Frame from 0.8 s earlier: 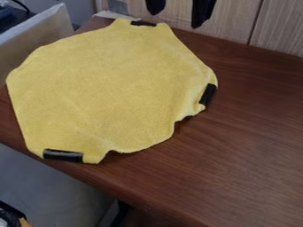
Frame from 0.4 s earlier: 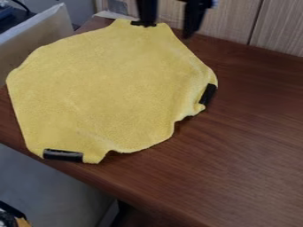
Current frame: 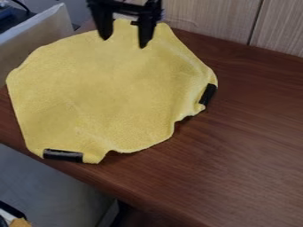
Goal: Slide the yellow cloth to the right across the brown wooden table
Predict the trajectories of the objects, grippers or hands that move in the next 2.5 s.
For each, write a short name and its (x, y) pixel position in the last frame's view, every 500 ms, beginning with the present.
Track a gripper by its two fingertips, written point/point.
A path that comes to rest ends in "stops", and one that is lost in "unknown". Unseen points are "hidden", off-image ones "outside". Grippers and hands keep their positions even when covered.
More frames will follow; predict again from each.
yellow cloth: (109, 90) (109, 90) (109, 90) (122, 94) (143, 101) (164, 109)
black robot gripper: (105, 40)/(143, 48) (98, 58)/(134, 65) (91, 77)/(125, 83) (105, 87)/(138, 95) (133, 91)/(166, 102) (161, 95)/(194, 109)

